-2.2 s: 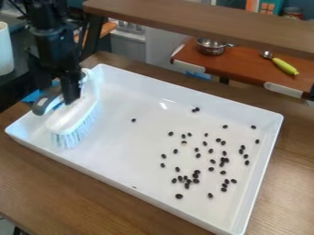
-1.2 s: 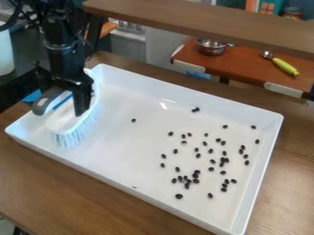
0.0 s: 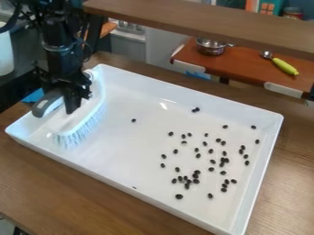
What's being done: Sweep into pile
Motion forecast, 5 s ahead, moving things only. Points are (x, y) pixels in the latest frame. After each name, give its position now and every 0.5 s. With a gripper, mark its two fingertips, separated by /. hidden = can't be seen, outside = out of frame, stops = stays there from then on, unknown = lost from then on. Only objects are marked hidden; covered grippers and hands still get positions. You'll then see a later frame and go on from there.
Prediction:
white scrub brush with grey handle: (73, 109) (100, 123) (126, 137) (167, 153) (212, 172) (197, 161) (157, 124) (120, 105) (113, 105) (128, 105) (159, 111)
black beans: (207, 159) (207, 160) (207, 160) (214, 163) (232, 171) (233, 174) stops
black robot gripper: (54, 106)/(72, 112) (81, 119)/(101, 127) (108, 132)/(130, 141) (147, 151)/(172, 159) (193, 170)/(222, 181) (180, 155)/(207, 164) (137, 115)/(164, 125) (100, 96)/(125, 105) (95, 99)/(117, 106) (113, 101)/(135, 109) (145, 109)/(168, 116)

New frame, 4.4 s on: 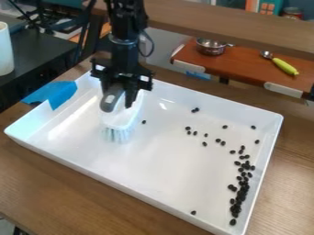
white scrub brush with grey handle: (122, 104) (153, 110) (181, 115) (205, 119) (216, 121) (223, 123) (230, 126) (235, 131) (227, 139) (216, 151) (206, 161)
black beans: (233, 174) (233, 174) (235, 174) (237, 175) (239, 176) (241, 177) (243, 178) (245, 180) (243, 184) (239, 190) (235, 198)
black robot gripper: (107, 100)/(129, 107) (139, 107)/(161, 115) (167, 113)/(190, 121) (191, 116)/(214, 124) (200, 117)/(222, 127) (206, 118)/(227, 129) (212, 120)/(232, 132) (216, 123)/(235, 136) (207, 130)/(223, 144) (194, 140)/(209, 156) (184, 150)/(197, 166)

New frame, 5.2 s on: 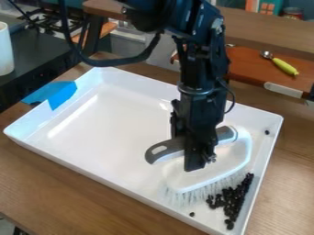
white scrub brush with grey handle: (203, 165) (203, 152) (208, 116) (220, 120) (231, 122) (232, 122) (221, 132) (202, 126) (183, 110) (163, 99) (140, 112)
black robot gripper: (181, 154)/(193, 170) (182, 137)/(195, 152) (184, 105)/(201, 117) (200, 108)/(218, 119) (213, 110)/(230, 121) (215, 112)/(231, 124) (202, 120)/(217, 133) (182, 115)/(197, 127) (162, 101)/(177, 111) (141, 92)/(157, 102) (123, 105)/(136, 117)

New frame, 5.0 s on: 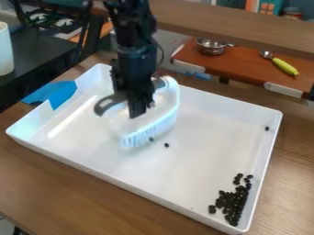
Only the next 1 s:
white scrub brush with grey handle: (140, 112) (154, 128) (186, 157)
black robot gripper: (123, 105)/(136, 117) (136, 121)/(150, 134) (168, 148)/(182, 163)

